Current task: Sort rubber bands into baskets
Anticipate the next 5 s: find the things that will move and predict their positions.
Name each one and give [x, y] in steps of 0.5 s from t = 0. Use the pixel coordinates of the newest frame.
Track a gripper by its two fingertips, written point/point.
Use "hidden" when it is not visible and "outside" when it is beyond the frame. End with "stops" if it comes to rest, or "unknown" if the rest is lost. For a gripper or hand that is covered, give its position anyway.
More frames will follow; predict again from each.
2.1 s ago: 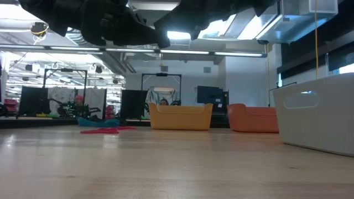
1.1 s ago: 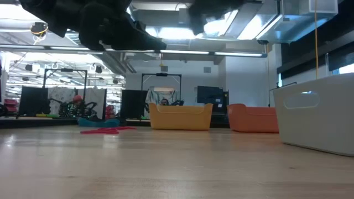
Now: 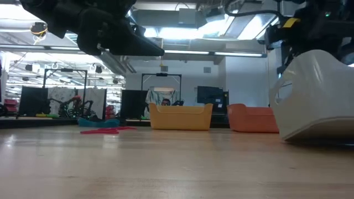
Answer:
white plastic basket: [313, 97] [313, 117] [313, 117] [319, 115] stops
blue rubber band: [99, 122] [99, 122] [99, 122] [99, 122] [99, 122] [99, 122] [99, 122] [99, 122] [101, 119] [112, 102] [123, 76]
robot's left gripper: [162, 52]/[159, 52] [162, 52]/[159, 52] [162, 52]/[159, 52] [162, 53]/[159, 53] [152, 76]/[152, 76] [131, 95]/[133, 96] [111, 115]/[114, 117] [112, 127]/[115, 128] [117, 120]/[117, 120] [127, 83]/[128, 83] [140, 49]/[140, 49]
robot's right gripper: [304, 98]/[302, 98] [315, 86]/[304, 93] [261, 63]/[257, 68] [268, 92]/[257, 94] [247, 71]/[238, 75] [215, 59]/[212, 60] [211, 55]/[208, 56] [211, 56]/[209, 56] [210, 56]/[208, 55] [204, 60]/[205, 60] [182, 48]/[186, 52]

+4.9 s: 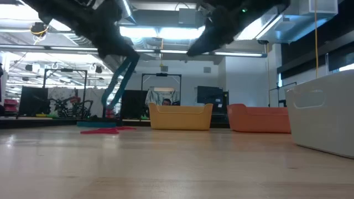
blue rubber band: [120, 82] [135, 54] [153, 54] [151, 54] [156, 53] [175, 64] [186, 79] [190, 90] [193, 99] [194, 102] [200, 108]
robot's left gripper: [137, 56]/[137, 55] [149, 23]/[149, 22] [162, 18]/[162, 18] [162, 18]/[162, 17] [158, 28]/[158, 22] [135, 51]/[135, 47] [134, 62]/[135, 60] [134, 63]/[135, 59] [134, 72]/[136, 70] [129, 89]/[132, 88] [119, 98]/[124, 98]
robot's right gripper: [188, 54]/[191, 56] [159, 32]/[164, 42] [147, 32]/[153, 43] [150, 37]/[150, 38] [151, 42]/[152, 42] [173, 53]/[174, 53] [188, 77]/[188, 76] [189, 86]/[193, 86] [193, 84]/[197, 84] [188, 90]/[192, 89] [188, 86]/[192, 86]

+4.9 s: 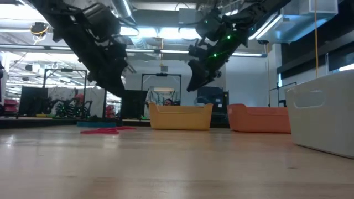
blue rubber band: [97, 124] [97, 124] [97, 124] [100, 121] [102, 117] [120, 106] [133, 92] [145, 85] [158, 77] [163, 77] [164, 77]
robot's left gripper: [122, 96]/[126, 96] [110, 115]/[116, 117] [108, 126]/[113, 128] [112, 127]/[112, 127] [118, 109]/[118, 109] [134, 86]/[134, 86] [144, 68]/[144, 68] [157, 56]/[157, 56] [171, 50]/[171, 50] [179, 45]/[179, 44] [179, 44]/[179, 43]
robot's right gripper: [189, 90]/[193, 89] [185, 83]/[189, 84] [185, 83]/[189, 84] [191, 78]/[195, 79] [197, 81]/[200, 80] [207, 73]/[209, 73] [217, 79]/[218, 78] [207, 81]/[208, 81] [181, 71]/[187, 75] [160, 56]/[167, 67] [159, 56]/[162, 61]

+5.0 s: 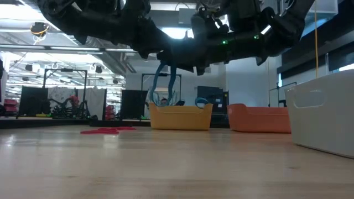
blue rubber band: [164, 77] [168, 77] [179, 57] [194, 65] [192, 85] [192, 96] [192, 106] hidden hidden hidden hidden
robot's left gripper: [179, 44]/[179, 43] [178, 46]/[179, 43] [156, 48]/[155, 42] [146, 86]/[147, 85] [150, 97]/[152, 98] [150, 97]/[152, 98] [150, 97]/[152, 98] [149, 93]/[151, 94] [138, 87]/[142, 87] [121, 96]/[128, 97] [113, 111]/[119, 112]
robot's right gripper: [159, 56]/[162, 61] [160, 58]/[160, 59] [171, 48]/[171, 48] [184, 55]/[185, 55] [183, 77]/[184, 77] [185, 88]/[185, 88] [182, 97]/[187, 97] [184, 80]/[190, 82] [186, 71]/[189, 74] [191, 79]/[192, 81] [190, 76]/[191, 79]

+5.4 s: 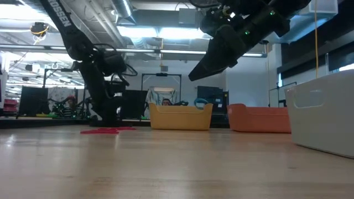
black rubber band: [107, 124] [107, 124] [113, 115] [121, 97] [134, 71] [149, 56] [157, 51] [160, 50] [170, 43] [216, 29] [261, 23]
robot's left gripper: [110, 123]/[115, 125] [113, 126]/[114, 126] [125, 105]/[126, 105] [131, 76]/[131, 76] [145, 46]/[145, 45] [161, 23]/[160, 23] [169, 18]/[169, 18] [169, 19]/[169, 19] [168, 25]/[168, 19] [160, 26]/[158, 17] [159, 29]/[158, 19]
robot's right gripper: [190, 77]/[191, 79] [191, 78]/[192, 81] [190, 74]/[190, 79] [181, 66]/[186, 73] [166, 39]/[173, 48] [155, 34]/[164, 45] [153, 24]/[158, 38] [155, 33]/[155, 34] [157, 33]/[157, 33] [197, 15]/[197, 15] [274, 14]/[273, 15]

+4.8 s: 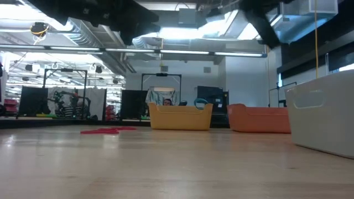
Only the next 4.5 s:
red rubber band: [100, 132] [100, 132] [100, 132] [100, 132] [100, 132] [100, 132] [99, 132] [99, 132] [103, 130] [123, 114]
robot's left gripper: [159, 28]/[158, 19] [158, 31]/[157, 22] [157, 34]/[156, 25] [155, 39]/[154, 31] [137, 73]/[136, 69] [118, 100]/[118, 98] [98, 129]/[96, 129] [97, 134]/[96, 134] [104, 125]/[104, 125] [123, 106]/[123, 106]
robot's right gripper: [239, 7]/[238, 7] [313, 54]/[312, 55] [353, 91]/[346, 95] outside/[349, 74] [231, 30]/[226, 41] [196, 73]/[194, 73] [189, 87]/[187, 85] [189, 87]/[187, 84] [189, 87]/[187, 84] [186, 84]/[185, 82]

